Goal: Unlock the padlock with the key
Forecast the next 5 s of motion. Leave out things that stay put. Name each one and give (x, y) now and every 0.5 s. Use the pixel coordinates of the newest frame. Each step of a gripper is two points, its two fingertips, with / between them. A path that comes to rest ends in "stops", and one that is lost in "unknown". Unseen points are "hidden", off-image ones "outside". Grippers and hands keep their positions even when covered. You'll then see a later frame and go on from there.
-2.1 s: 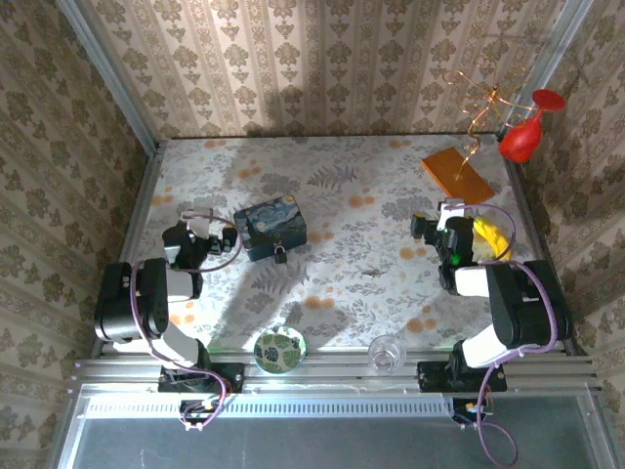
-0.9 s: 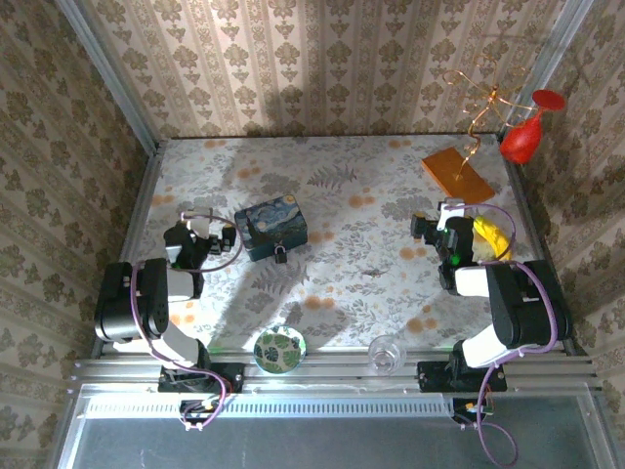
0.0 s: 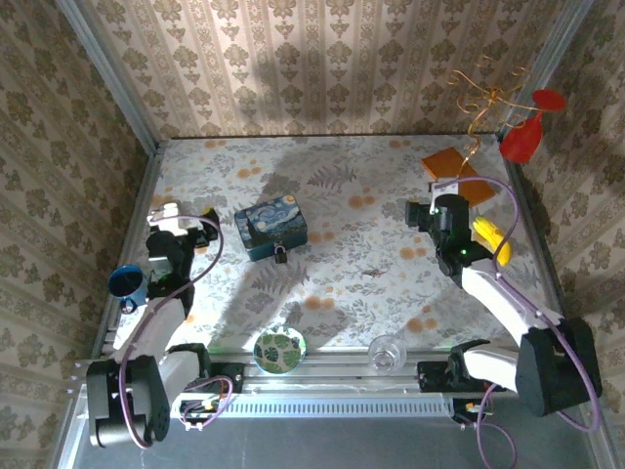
small silver key: (372, 273) (372, 273) hidden hidden hidden hidden (380, 272) (379, 271) (378, 267) (376, 261) (374, 254)
robot's left gripper: (173, 215)/(207, 208) (222, 235)/(252, 227) (232, 242)/(261, 234) (240, 241)/(270, 234) (241, 241)/(271, 234) (241, 241)/(271, 234) (242, 239)/(271, 232) (242, 239)/(272, 232) (242, 239)/(272, 232) (245, 230)/(275, 224) (257, 226)/(284, 222)
robot's right gripper: (415, 202)/(449, 201) (388, 254)/(408, 249) (371, 272)/(386, 269) (372, 275)/(385, 274) (379, 275)/(388, 274) (380, 269)/(394, 269) (388, 266)/(397, 270) (386, 268)/(392, 272) (386, 267)/(386, 267) (386, 260)/(386, 260) (380, 249)/(380, 249)

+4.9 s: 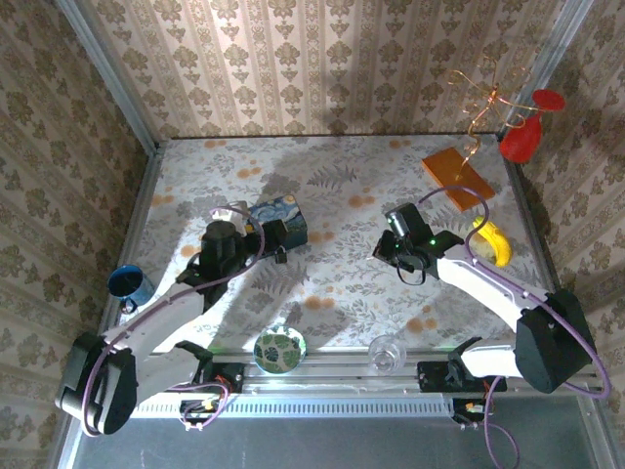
small silver key: (375, 256) (369, 248) (367, 242) (365, 241) (357, 233) (349, 226) (346, 223) (345, 223) (343, 223) (339, 221) (326, 234)
robot's left gripper: (252, 226)/(281, 222) (282, 229)/(308, 229) (308, 233)/(329, 234) (327, 233)/(342, 236) (331, 228)/(343, 237) (332, 226)/(344, 241) (336, 225)/(346, 240) (342, 221)/(350, 234) (345, 222)/(348, 227) (345, 228)/(345, 228) (323, 232)/(323, 232)
robot's right gripper: (382, 252)/(382, 252) (375, 243)/(375, 243) (370, 238)/(370, 238) (368, 238)/(368, 238) (357, 227)/(357, 228) (348, 220)/(348, 221) (348, 217)/(348, 217) (346, 218)/(346, 218) (345, 219)/(345, 219) (344, 216)/(344, 216) (346, 208)/(355, 210)

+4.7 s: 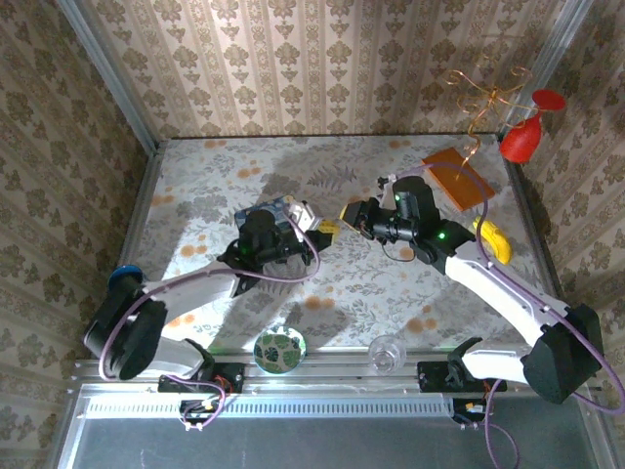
small silver key: (337, 221) (319, 242) (311, 253) (309, 255) (310, 254) (318, 243) (330, 218) (328, 201) stops
robot's left gripper: (338, 229)/(338, 229) (314, 246)/(314, 246) (314, 256)/(314, 256) (316, 259)/(316, 259) (315, 260)/(315, 260) (306, 244)/(309, 260) (297, 208)/(313, 223) (312, 195)/(317, 204) (319, 200)/(321, 206) (325, 202)/(326, 204) (325, 200)/(325, 204)
robot's right gripper: (342, 214)/(345, 217) (342, 218)/(350, 215) (332, 247)/(336, 239) (320, 252)/(323, 245) (317, 253)/(317, 252) (325, 242)/(325, 242) (335, 216)/(335, 216) (333, 201)/(333, 201) stops

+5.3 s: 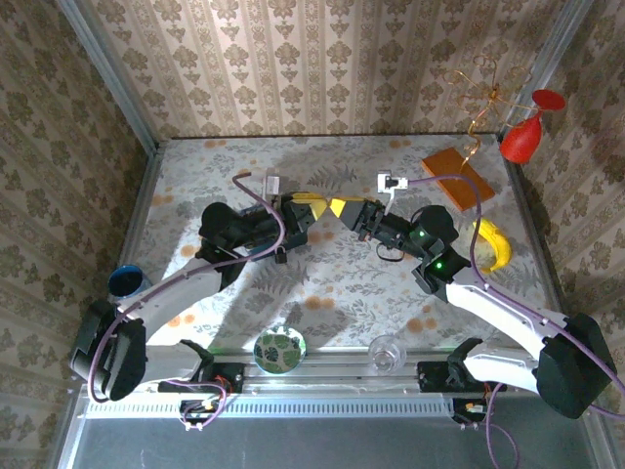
small silver key: (328, 200) (326, 198) (325, 199) (319, 229) (324, 252) (325, 250) (324, 248) stops
robot's left gripper: (325, 200)/(326, 203) (324, 197)/(325, 199) (323, 198)/(323, 198) (316, 229)/(316, 229) (321, 250)/(321, 250) (324, 245)/(324, 246) (320, 246)/(321, 246) (319, 242)/(319, 242) stops
robot's right gripper: (332, 202)/(332, 202) (332, 202)/(332, 202) (330, 209)/(334, 207) (355, 230)/(363, 218) (338, 246)/(341, 236) (328, 256)/(329, 247) (327, 254)/(327, 249) (324, 255)/(325, 250) (322, 252)/(322, 249) stops

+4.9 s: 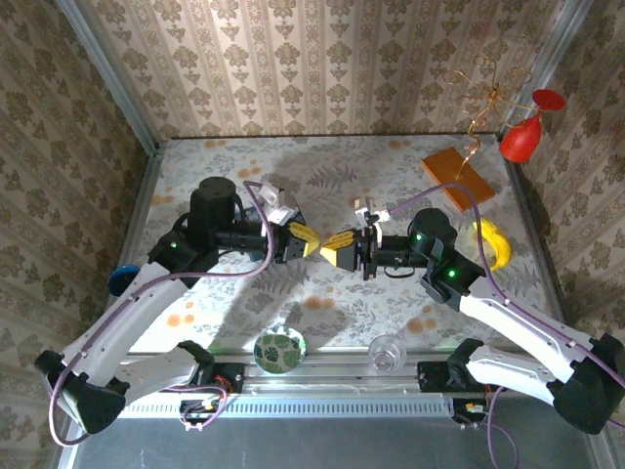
small silver key: (320, 246) (323, 241) (325, 236) (332, 238) (341, 244) (344, 252) (342, 255) (340, 255) (340, 256) (349, 273) (350, 275)
black padlock: hidden hidden (280, 254) (280, 254) hidden hidden hidden hidden hidden hidden (335, 246)
blue Starry Night box: (270, 228) (270, 228) (270, 228) (270, 228) (270, 228) (270, 228) (270, 225) (270, 224) (271, 223) (297, 223) (319, 219)
robot's left gripper: (318, 241)/(318, 241) (316, 239)/(316, 240) (270, 196)/(298, 207) (249, 247)/(282, 237) (271, 257)/(299, 254) (267, 256)/(288, 255) (269, 251)/(288, 249) (270, 251)/(284, 250) (277, 249)/(286, 248) (309, 252)/(318, 249) (330, 249)/(338, 244)
robot's right gripper: (323, 250)/(323, 248) (323, 247)/(323, 246) (328, 238)/(328, 238) (336, 243)/(336, 243) (345, 250)/(345, 250) (347, 257)/(347, 257) (344, 258)/(344, 258) (342, 258)/(342, 258) (342, 258)/(342, 258) (351, 276)/(351, 276) (352, 275)/(353, 275)

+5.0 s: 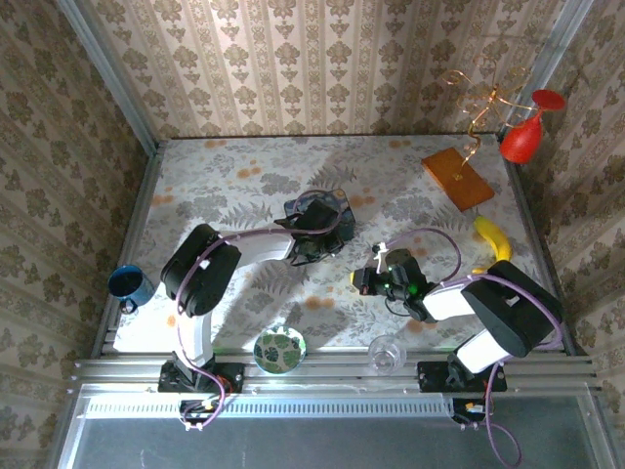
small silver key: (350, 275) (346, 268) (343, 261) (343, 258) stops
robot's right gripper: (353, 275)/(353, 275) (349, 265)/(349, 265) (346, 262)/(346, 262) stops

